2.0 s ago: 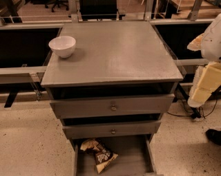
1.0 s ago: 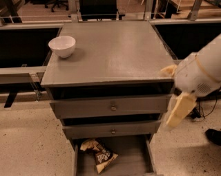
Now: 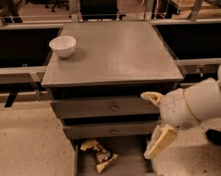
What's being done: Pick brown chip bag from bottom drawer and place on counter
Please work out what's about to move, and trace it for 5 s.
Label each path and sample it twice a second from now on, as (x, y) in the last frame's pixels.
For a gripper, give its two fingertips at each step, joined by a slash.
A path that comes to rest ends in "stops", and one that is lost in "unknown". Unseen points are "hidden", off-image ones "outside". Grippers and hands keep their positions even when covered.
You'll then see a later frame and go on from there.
robot gripper with yellow fingers: (141, 95)/(146, 157) (135, 117)/(134, 173) (131, 130)/(128, 175) (126, 136)/(122, 175) (117, 148)/(113, 175) (117, 149)/(112, 175) (116, 149)/(110, 175) (112, 148)/(107, 175) (108, 147)/(104, 175) (108, 147)/(102, 175) (109, 147)/(101, 175)

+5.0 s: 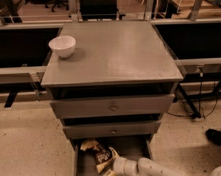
brown chip bag: (99, 154) (99, 154) (99, 154) (98, 154) (98, 156) (98, 161) (99, 168) (98, 167) (94, 166) (89, 165) (84, 155)
robot gripper with yellow fingers: (109, 147)/(101, 175) (109, 145)/(99, 175) (108, 146)/(99, 167) (105, 148)/(100, 157) (104, 150)/(102, 154) (105, 154)/(104, 156) (109, 163)/(108, 165) (107, 161)/(107, 164) (105, 160)/(104, 164) (102, 159)/(102, 163) (99, 146)/(100, 151)

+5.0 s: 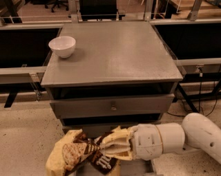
brown chip bag: (84, 155) (86, 97) (88, 79) (90, 68) (101, 42) (113, 32) (116, 33) (116, 83) (119, 132) (121, 165) (121, 165)
robot gripper with yellow fingers: (99, 146)/(100, 151) (103, 87)/(102, 92) (105, 68)/(104, 74) (107, 56)/(106, 62) (114, 27)/(113, 34) (124, 18)/(122, 24) (127, 19)/(125, 25) (133, 6)/(121, 36) (141, 3)/(123, 46) (148, 6)/(124, 59) (150, 23)/(126, 78)

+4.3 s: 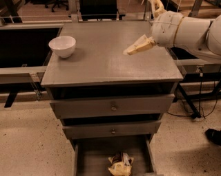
robot gripper with yellow fingers: (147, 0)/(124, 53) (149, 18)/(125, 71) (152, 35)/(127, 90) (154, 56)/(127, 109) (155, 86)/(124, 128) (150, 123)/(120, 157) (143, 155)/(117, 175) (138, 151)/(113, 175) (126, 155)/(112, 171) (116, 163)/(112, 168) (115, 166)/(112, 168)

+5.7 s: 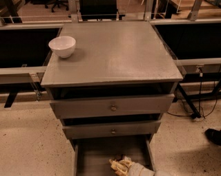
brown chip bag: (121, 167) (119, 162) (127, 142) (136, 123) (144, 112) (152, 101) (163, 86) (162, 65) (148, 38) (124, 12) (109, 4)
robot gripper with yellow fingers: (114, 161)/(112, 165) (121, 153)/(119, 156) (132, 131)/(130, 134) (144, 109)/(142, 113) (153, 97)/(151, 101) (162, 84)/(160, 89) (173, 62)/(172, 68) (168, 34)/(167, 40) (158, 12)/(156, 15) (149, 0)/(148, 0) outside

